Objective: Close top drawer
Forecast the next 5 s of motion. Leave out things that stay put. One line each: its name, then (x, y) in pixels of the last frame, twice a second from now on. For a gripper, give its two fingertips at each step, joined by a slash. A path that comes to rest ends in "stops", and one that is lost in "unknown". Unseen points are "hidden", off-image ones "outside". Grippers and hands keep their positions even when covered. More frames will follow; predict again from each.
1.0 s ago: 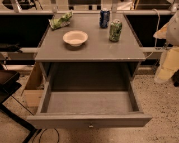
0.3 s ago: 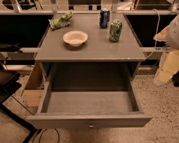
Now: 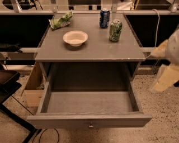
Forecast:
gray wooden drawer with metal knob: (90, 98) (90, 98) (90, 98) (90, 98) (90, 98) (90, 98) (90, 98) (90, 94) (90, 90) (90, 86) (90, 82)
robot gripper with yellow fingers: (151, 54)/(151, 91) (141, 99)/(141, 111) (130, 131)/(130, 135) (119, 142)/(121, 142) (113, 139)/(114, 142) (111, 135)/(112, 139) (110, 132)/(110, 135) (110, 124)/(110, 127) (110, 116)/(110, 118) (110, 114)/(110, 117) (110, 108)/(110, 110)

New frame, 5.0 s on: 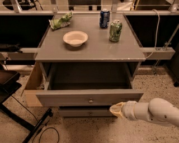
gray wooden drawer with metal knob: (90, 82) (90, 81) (90, 78) (90, 77) (90, 76) (90, 75) (90, 74) (90, 74) (90, 71) stops
robot gripper with yellow fingers: (110, 108)/(110, 110) (109, 100)/(108, 102) (108, 94)/(107, 97) (107, 92)/(107, 94) (107, 90)/(107, 92) (107, 88)/(107, 90) (107, 87)/(107, 89) (108, 86)/(107, 92) (110, 82)/(106, 103) (110, 83)/(106, 101) (108, 84)/(105, 95)

